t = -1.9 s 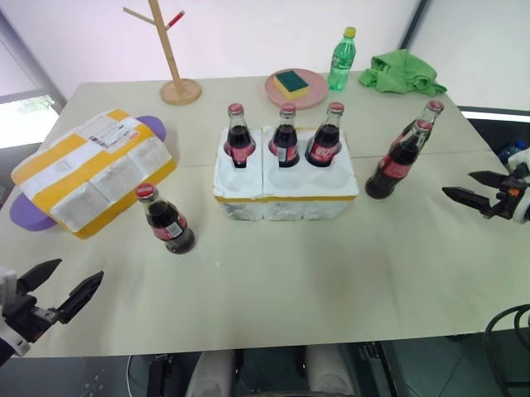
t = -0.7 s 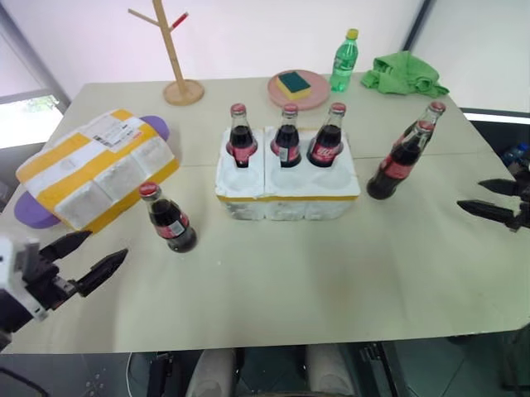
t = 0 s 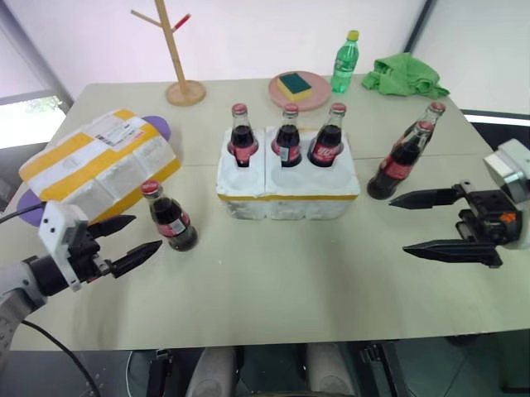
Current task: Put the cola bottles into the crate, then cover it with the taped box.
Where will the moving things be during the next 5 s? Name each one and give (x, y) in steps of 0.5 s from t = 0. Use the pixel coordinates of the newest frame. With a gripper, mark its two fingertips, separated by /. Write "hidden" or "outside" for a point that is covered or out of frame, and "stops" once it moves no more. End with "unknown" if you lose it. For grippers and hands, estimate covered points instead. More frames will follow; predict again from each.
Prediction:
glass cola bottle: (170, 220) (170, 220) (171, 218) (180, 164) (201, 130) (225, 130) (233, 150) (236, 164) (237, 169) stops
left gripper: (137, 217)/(162, 241) (155, 205)/(182, 229) (181, 201)/(202, 221) (196, 150)/(215, 173) (219, 119)/(238, 142) (239, 120)/(256, 140) (247, 141)/(261, 164) (249, 152)/(263, 180) (232, 136)/(246, 167) (228, 126)/(240, 163) (244, 134)/(258, 172)
right gripper: (388, 203)/(402, 248) (364, 195)/(380, 240) (351, 189)/(367, 233) (350, 187)/(363, 231) (349, 187)/(359, 231) (355, 189)/(360, 231) (357, 185)/(361, 226) (358, 182)/(360, 222) (365, 178)/(362, 214) (382, 176)/(371, 204) (394, 172)/(373, 189)

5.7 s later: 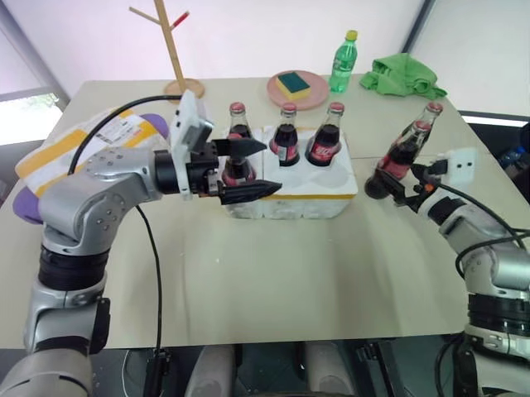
glass cola bottle: (397, 164) (397, 164) (398, 165) (412, 145) (374, 93) (310, 132) (297, 153) (290, 167) stops
left gripper: (267, 146)/(282, 185) (269, 146)/(284, 184) (269, 146)/(284, 185) (269, 146)/(283, 186) (254, 152)/(269, 191) (245, 149)/(264, 189) (246, 148)/(264, 188) (248, 146)/(266, 185) (256, 143)/(273, 183) (263, 143)/(277, 183) (264, 144)/(279, 184)
right gripper: (411, 165)/(375, 168) (407, 163)/(377, 166) (406, 161)/(380, 166) (417, 145)/(390, 153) (373, 98)/(345, 114) (311, 132)/(291, 150) (314, 136)/(296, 158) (341, 137)/(324, 164) (424, 153)/(397, 173) (441, 146)/(407, 152) (424, 140)/(394, 146)

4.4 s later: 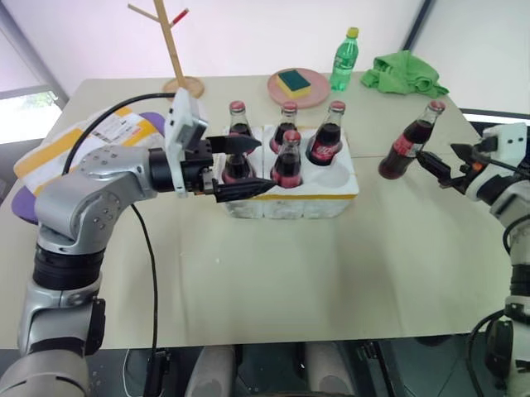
glass cola bottle: (409, 143) (408, 142) (407, 141) (404, 116) (397, 85) (346, 133) (328, 159) (328, 166) stops
left gripper: (262, 143)/(277, 183) (264, 143)/(279, 184) (265, 144)/(280, 184) (264, 143)/(279, 184) (263, 143)/(278, 184) (264, 145)/(280, 186) (260, 145)/(277, 186) (250, 146)/(268, 187) (191, 159)/(217, 199) (75, 198)/(119, 232) (4, 240)/(39, 255)
right gripper: (450, 145)/(416, 152) (428, 141)/(397, 147) (412, 135)/(383, 141) (409, 109)/(383, 117) (402, 77)/(378, 89) (347, 125)/(329, 143) (326, 151)/(310, 173) (338, 147)/(320, 176) (396, 91)/(396, 138) (359, 138)/(380, 186) (350, 138)/(369, 189)

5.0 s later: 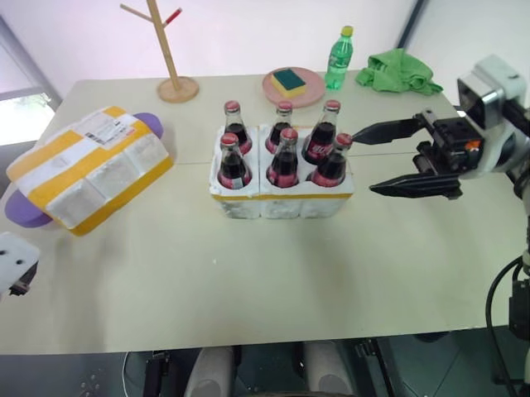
white foam box with yellow tape: (89, 170) (89, 170) (94, 166) (86, 157) (112, 66) (182, 88) (253, 110) (294, 126) (290, 134) stops
left gripper: (4, 240)/(39, 255) (12, 205)/(33, 229) (33, 194)/(44, 218) (22, 184)/(31, 203) (18, 87)/(25, 101) (86, 93)/(91, 106) (153, 98)/(157, 112) (195, 110)/(197, 123) (196, 121)/(198, 134) (196, 130)/(199, 145) (197, 136)/(200, 162)
right gripper: (350, 138)/(369, 189) (350, 136)/(367, 186) (352, 131)/(365, 184) (359, 136)/(369, 184) (395, 141)/(394, 176) (395, 147)/(392, 178) (394, 152)/(390, 181) (393, 153)/(387, 180) (390, 154)/(384, 180) (388, 154)/(381, 180) (387, 157)/(380, 183)

